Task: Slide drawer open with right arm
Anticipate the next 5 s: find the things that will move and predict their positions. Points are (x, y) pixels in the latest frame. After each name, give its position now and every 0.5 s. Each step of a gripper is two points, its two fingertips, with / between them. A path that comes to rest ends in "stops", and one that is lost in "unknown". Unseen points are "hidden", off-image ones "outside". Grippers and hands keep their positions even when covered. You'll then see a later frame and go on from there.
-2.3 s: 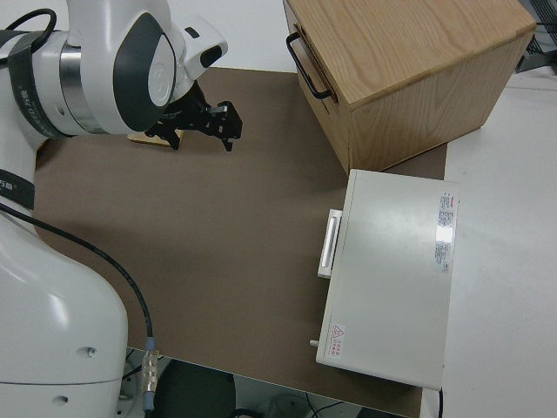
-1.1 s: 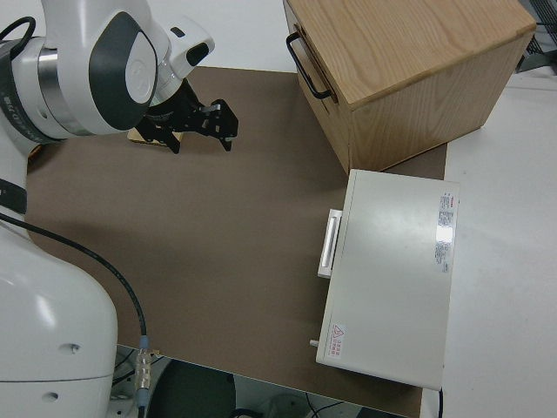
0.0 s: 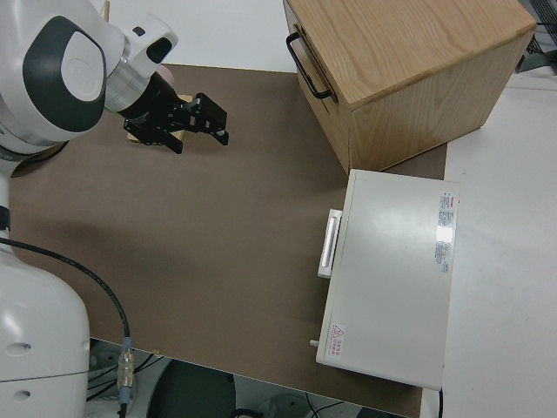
robot's right gripper: (224, 142)/(182, 150) (214, 137)/(185, 155) (211, 118)/(195, 146) (211, 116)/(206, 146) (212, 124)/(212, 150) (211, 110)/(218, 138) (229, 91)/(238, 120) (239, 74)/(250, 105) (251, 70)/(262, 101) (265, 65)/(276, 96) (279, 53)/(289, 84)

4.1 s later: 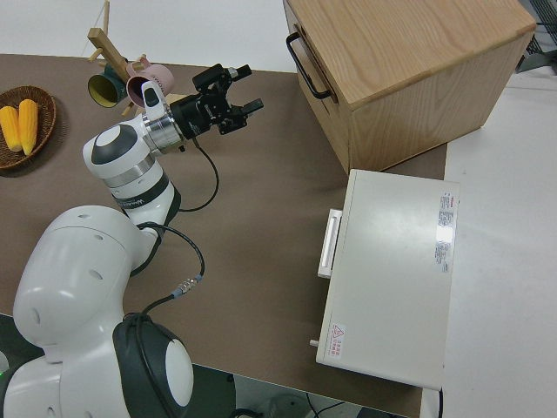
wooden drawer with black handle: (376, 47) (376, 47) (376, 47) (376, 47) (376, 47) (376, 47) (372, 49) (362, 54) (352, 58) (336, 66) (314, 76)
small green carton: hidden hidden hidden hidden hidden hidden hidden hidden hidden (325, 87) (302, 97)
robot's right gripper: (252, 69)/(263, 101) (274, 62)/(283, 94) (280, 49)/(289, 80) (288, 45)/(296, 76) (305, 47)/(309, 75) (309, 51)/(310, 67) (310, 58)/(310, 63) (309, 58)/(310, 64) (293, 66)/(294, 72) (271, 77)/(272, 82) (244, 90)/(245, 95)

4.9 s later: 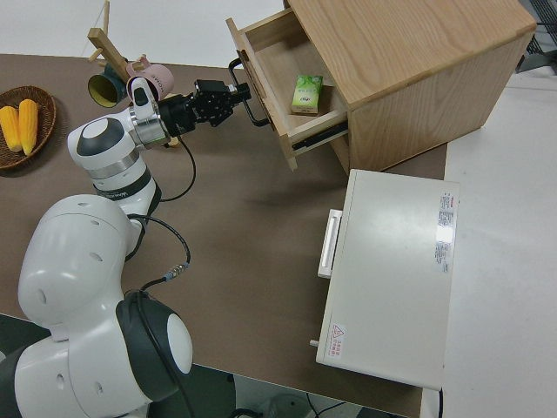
wooden drawer with black handle: (319, 74) (300, 83) (281, 92) (263, 101) stops
small green carton: (307, 95) (288, 104) (268, 113) (250, 122) stops
robot's right gripper: (251, 87)/(252, 92) (226, 100)/(228, 105) (208, 110)/(210, 114) (190, 118)/(192, 123) (188, 120)/(189, 125) (181, 120)/(185, 130) (169, 111)/(179, 134) (168, 111)/(179, 134) (159, 114)/(171, 137) (155, 130)/(163, 153) (156, 144)/(147, 163)

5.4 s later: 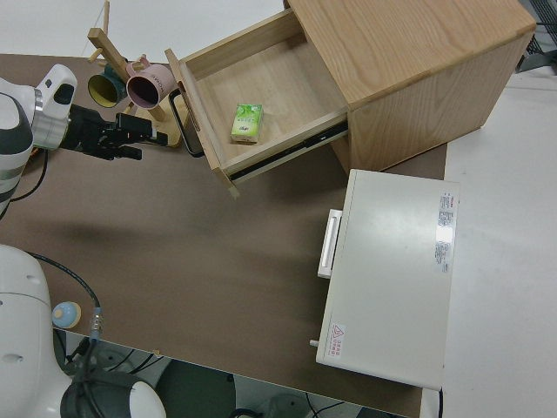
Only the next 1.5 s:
robot's right gripper: (167, 142)/(143, 156) (182, 146)/(142, 151) (217, 145)/(172, 142) (232, 148)/(184, 143)

